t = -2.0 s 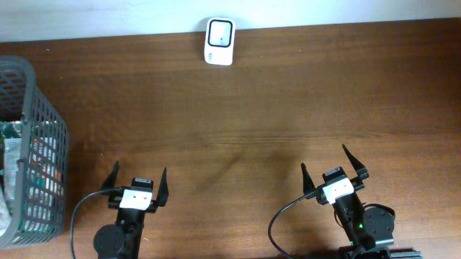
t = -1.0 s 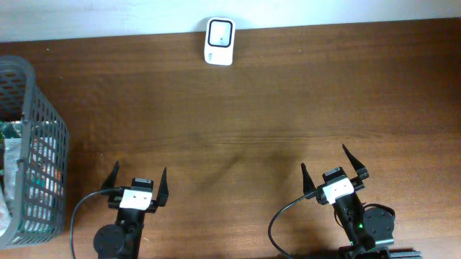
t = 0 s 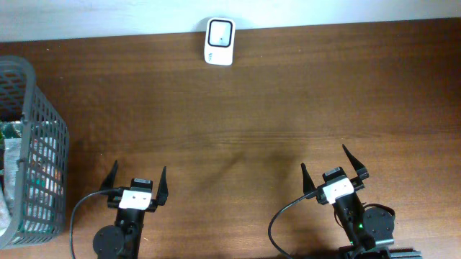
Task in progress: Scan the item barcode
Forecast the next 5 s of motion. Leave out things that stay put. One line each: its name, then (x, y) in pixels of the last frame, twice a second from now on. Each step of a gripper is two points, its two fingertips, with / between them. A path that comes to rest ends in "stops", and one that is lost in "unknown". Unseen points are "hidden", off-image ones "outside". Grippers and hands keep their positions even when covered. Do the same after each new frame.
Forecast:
white tube with gold cap: (2, 205) (2, 205) (2, 205) (2, 205) (2, 205) hidden hidden hidden (35, 95) (61, 89) (68, 87)
robot's left gripper: (119, 161)/(160, 167) (113, 156)/(156, 162) (88, 102)/(138, 110) (12, 93)/(65, 75) outside outside/(13, 198) (1, 223)/(1, 223) outside (14, 112)/(14, 112) (63, 109)/(63, 109) (73, 106)/(73, 106)

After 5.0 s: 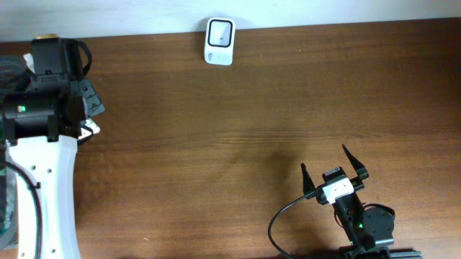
white tube with gold cap: (68, 87) (79, 86) (140, 90) (205, 112) (217, 133) (220, 141) stops
small orange tissue pack: hidden hidden (50, 173) (50, 173) (50, 173) (50, 173) (51, 173) (53, 174) (55, 177) (52, 182) (40, 174)
robot's left gripper: (73, 106)/(73, 106) (82, 103)/(82, 103) (140, 97)/(140, 97) (197, 128)/(197, 128) (198, 138)/(227, 149) (150, 84)/(190, 84) outside (4, 169)/(29, 142) (33, 178)/(56, 162) (51, 172)/(51, 172) (28, 169)/(28, 169)

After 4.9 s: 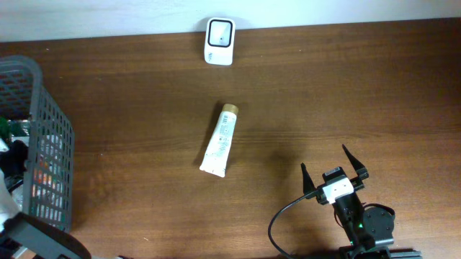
small orange tissue pack: (42, 175) (33, 173) (20, 157) (45, 108) (168, 133) (174, 134) stops
large green and white 3M packet: (34, 174) (34, 174) (34, 174) (34, 174) (34, 174) (34, 174) (34, 174) (34, 173) (34, 172) (24, 161) (7, 143)
robot's left gripper: (29, 165)/(29, 165) (20, 163)/(20, 163) (7, 150)/(7, 150) (28, 78)/(28, 78) (169, 112)/(169, 112) (163, 104)/(188, 102) outside outside/(25, 150) (14, 180)/(47, 169) (34, 173)/(34, 173) outside

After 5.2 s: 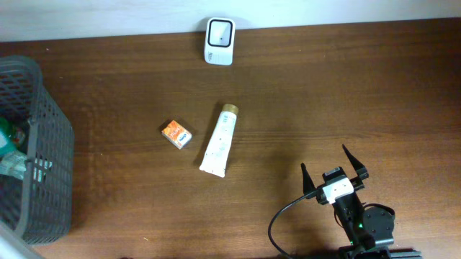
small orange tissue pack: (176, 135) (176, 135) (176, 135) (188, 135) (199, 134) stops
large green and white 3M packet: (1, 137) (92, 94) (141, 124) (156, 141) (173, 145) stops
small mint-green pouch: (23, 165) (23, 165) (23, 165) (23, 165) (23, 165) (23, 165) (23, 165) (23, 165) (22, 149) (20, 98) (189, 112)
robot's left gripper: outside (121, 78)/(121, 78) (129, 118)/(129, 118) (144, 141)/(144, 141) (141, 138)/(170, 127) outside/(6, 82) outside/(1, 139) (9, 170)/(26, 154) (21, 172)/(21, 172) outside (223, 92)/(223, 92)

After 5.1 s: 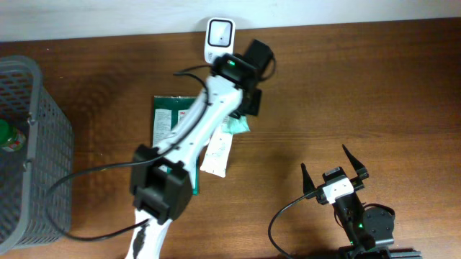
small mint-green pouch: (237, 117) (255, 133) (266, 137) stops
jar with green lid: (9, 137) (9, 137) (9, 137) (9, 137) (9, 137) (9, 137) (9, 137) (8, 135) hidden (162, 52) (264, 96)
robot's left gripper: (240, 108)/(240, 108) (245, 115)/(259, 119) (56, 45)/(89, 29) outside outside/(10, 125) outside/(11, 121) outside/(11, 124) outside outside (154, 43)/(178, 45) (257, 81)/(275, 89)

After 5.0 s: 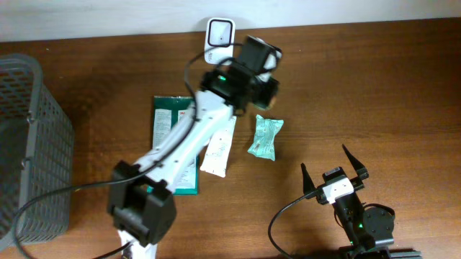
small mint-green pouch: (266, 137) (266, 137) (261, 136) (256, 135) stops
jar with green lid: (264, 96) (286, 127) (286, 133) (274, 124) stops
robot's left gripper: (257, 81)/(275, 89) (289, 116)/(305, 126) (282, 121)/(298, 129) (261, 115)/(291, 124) (190, 69)/(227, 76) (91, 77)/(130, 79) stops
robot's right gripper: (304, 165)/(340, 148) (304, 165)/(340, 148) (304, 165)/(340, 148) (304, 165)/(340, 148) (304, 165)/(340, 148) (304, 165)/(340, 148) (304, 165)/(340, 148) (304, 165)/(340, 148) (308, 162)/(344, 146) (305, 147)/(344, 126) (282, 101)/(310, 85)

